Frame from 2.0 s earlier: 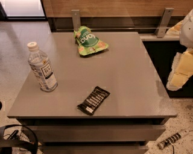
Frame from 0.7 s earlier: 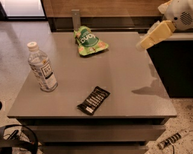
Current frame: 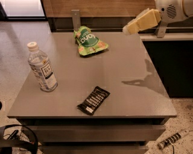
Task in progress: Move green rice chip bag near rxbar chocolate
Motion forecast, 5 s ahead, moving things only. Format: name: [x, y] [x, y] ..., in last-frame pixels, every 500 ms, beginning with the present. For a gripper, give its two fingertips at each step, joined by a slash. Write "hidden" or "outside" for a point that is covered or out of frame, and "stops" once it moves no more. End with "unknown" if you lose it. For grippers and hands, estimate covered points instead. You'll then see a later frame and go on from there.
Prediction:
robot gripper with yellow fingers: [125, 31]/[157, 1] [121, 31]/[153, 1] [108, 37]/[136, 8] [92, 44]/[117, 15] [83, 47]/[106, 18] [80, 46]/[102, 21] [80, 46]/[100, 24] [82, 49]/[95, 34] [83, 48]/[90, 40] [83, 47]/[87, 43] [83, 47]/[85, 45]

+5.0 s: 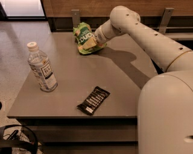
green rice chip bag: [88, 40] [88, 40] [88, 40] [88, 40] [88, 40] [98, 27] [105, 14] [116, 10] [125, 8] [135, 11] [144, 18]
robot gripper with yellow fingers: [83, 47]/[85, 45] [83, 47]/[85, 45] [83, 47]/[85, 45] [83, 47]/[85, 45] [83, 47]/[85, 45] [92, 35]/[95, 33] [98, 24]/[101, 22] [108, 20]/[111, 18] [117, 19]/[120, 17] [127, 23]/[129, 21] [134, 30]/[136, 28]

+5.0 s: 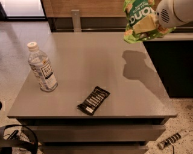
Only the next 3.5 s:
green rice chip bag: [144, 18] [148, 32] [146, 52] [140, 73] [134, 89] [130, 91] [130, 91] [132, 89]
robot gripper with yellow fingers: [134, 30]/[136, 28] [139, 45]/[141, 42] [138, 63]/[140, 60] [133, 83]/[135, 80] [128, 101]/[130, 97] [126, 103]/[128, 100] [126, 103]/[128, 100] [123, 106]/[131, 91]

